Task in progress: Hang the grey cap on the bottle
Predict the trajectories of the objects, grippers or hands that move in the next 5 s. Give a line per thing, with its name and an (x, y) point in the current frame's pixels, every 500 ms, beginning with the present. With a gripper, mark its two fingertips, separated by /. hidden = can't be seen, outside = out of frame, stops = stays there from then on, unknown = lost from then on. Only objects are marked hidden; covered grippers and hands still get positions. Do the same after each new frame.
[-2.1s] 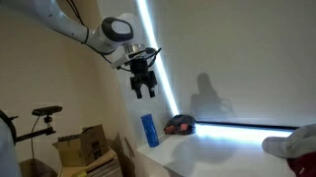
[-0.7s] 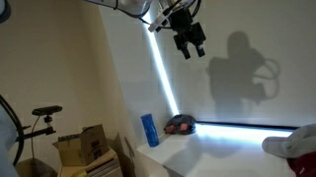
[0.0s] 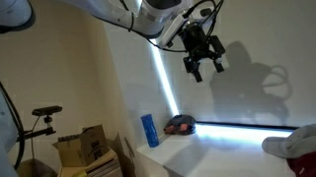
grey cap: (298, 142) (298, 142) (298, 142) (298, 142) (298, 142) (298, 142) (298, 142) (298, 143) (298, 143) (299, 142) (305, 133)
gripper: (220, 72)/(200, 81) (237, 75)/(217, 86) (291, 88)/(267, 98) (309, 101)/(283, 111) (306, 106)/(277, 116) (289, 119)/(261, 124) (292, 123)/(265, 127) (307, 127)/(278, 131) (314, 155)/(284, 154) (311, 156)/(290, 156) (307, 159)/(304, 159)

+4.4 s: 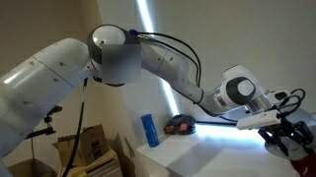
grey cap: (298, 144) (304, 135) (310, 126) (299, 104) (253, 76) (230, 74) (233, 86) (235, 97) (231, 86) (208, 84) (178, 88)
gripper: (312, 155)/(289, 155) (308, 158)/(301, 158) (313, 153)/(312, 153) (279, 100)/(278, 100) (230, 72)/(229, 72) (207, 72)/(206, 72) (188, 94)/(187, 94) (220, 96)/(219, 96) (224, 80)/(223, 80) (199, 67)/(199, 68) (168, 79)/(168, 80)

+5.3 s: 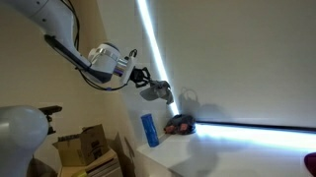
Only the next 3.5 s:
grey cap: (158, 92) (156, 95) (150, 82) (142, 93) (141, 101) (140, 105) (142, 107) (145, 109)
gripper: (154, 83)/(154, 84) (151, 86)/(151, 87) (147, 77)/(147, 78) (141, 88)/(141, 88) (141, 95)/(140, 96) (137, 100)/(137, 100) (139, 100)/(138, 102) (140, 99)/(138, 103)

